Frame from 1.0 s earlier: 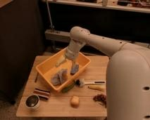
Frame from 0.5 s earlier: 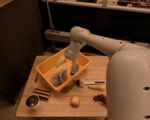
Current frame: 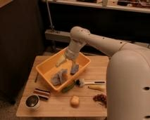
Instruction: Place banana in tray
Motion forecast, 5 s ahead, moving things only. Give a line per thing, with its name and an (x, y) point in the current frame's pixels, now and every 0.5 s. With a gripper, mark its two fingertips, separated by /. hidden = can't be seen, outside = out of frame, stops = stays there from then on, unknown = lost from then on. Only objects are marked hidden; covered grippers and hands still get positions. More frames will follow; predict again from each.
robot's right gripper: (57, 67)/(71, 66) (57, 67)/(71, 66) (57, 67)/(71, 66) (59, 68)/(73, 66) (74, 72)/(88, 68) (76, 73)/(91, 69) (79, 77)/(92, 71) (91, 77)/(102, 71) (96, 81)/(105, 75) (92, 90)/(100, 82) (90, 92)/(99, 83)

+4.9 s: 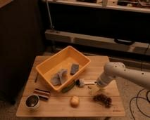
yellow banana: (97, 88) (97, 87) (94, 88) (94, 88) (96, 80) (99, 68) (91, 58) (74, 54) (61, 60) (57, 66) (58, 71)
robot's right gripper: (90, 92)/(99, 83) (89, 91)/(98, 83) (90, 91)/(95, 86) (92, 88)/(93, 87) (101, 82)/(102, 82) (105, 68)/(106, 68) (91, 59)/(91, 59) (75, 56)/(75, 56) (55, 60)/(61, 58) (51, 69)/(61, 64) (54, 73)/(64, 67)

